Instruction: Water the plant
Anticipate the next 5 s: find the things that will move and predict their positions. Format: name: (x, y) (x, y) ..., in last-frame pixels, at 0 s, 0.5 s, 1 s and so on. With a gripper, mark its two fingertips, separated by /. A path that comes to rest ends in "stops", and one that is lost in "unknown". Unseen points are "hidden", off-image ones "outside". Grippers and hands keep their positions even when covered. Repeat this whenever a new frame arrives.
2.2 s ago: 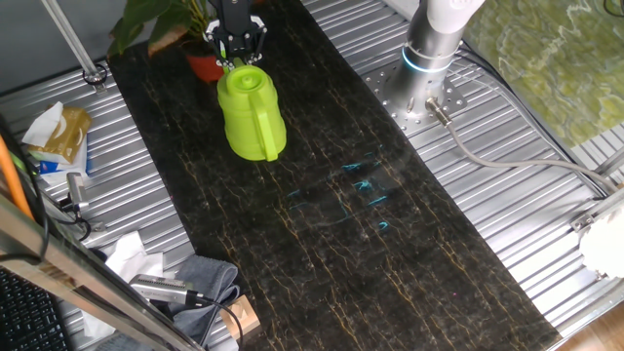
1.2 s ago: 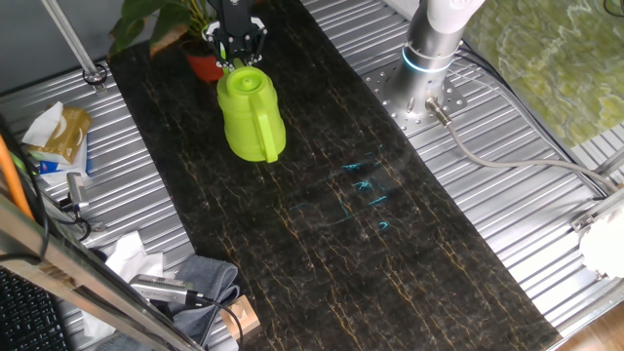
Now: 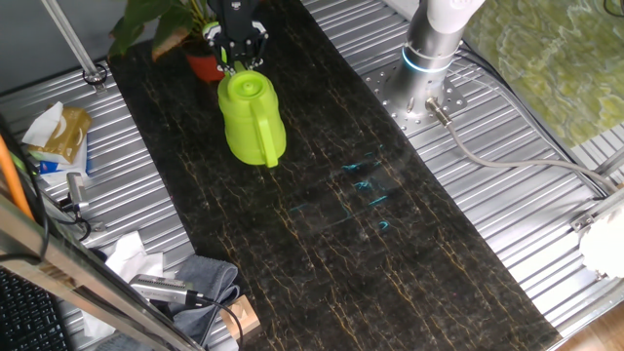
green watering can: (251, 114) (251, 116) (251, 119) (252, 123) (252, 124) (253, 126) (255, 132) (259, 138) (264, 144) (268, 149) (271, 152)
gripper: (246, 82)/(238, 84) (246, 84)/(238, 86) (247, 88)/(239, 90) (248, 92)/(240, 93) (248, 93)/(241, 95) (249, 96)/(241, 97) (252, 102)/(244, 103) (257, 111)/(249, 113) (262, 119)/(254, 121) (267, 126)/(260, 128) (271, 130)/(264, 132)

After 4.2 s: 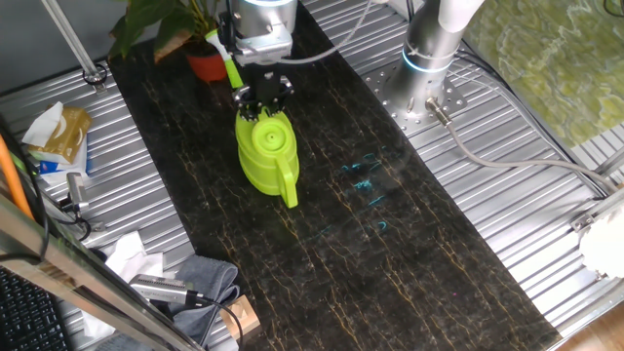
green watering can: (266, 146) (269, 150) (272, 153) (273, 156) (272, 158) (271, 161) (269, 165) (268, 170) stops
gripper: (265, 122)/(257, 124) (268, 127)/(261, 129) (273, 131)/(265, 133) (272, 133)/(265, 135) (271, 135)/(264, 137) (270, 138)/(262, 141) (268, 144)/(261, 146) (267, 149)/(260, 151) (267, 150)/(260, 152) (268, 150)/(259, 152) (274, 146)/(253, 151)

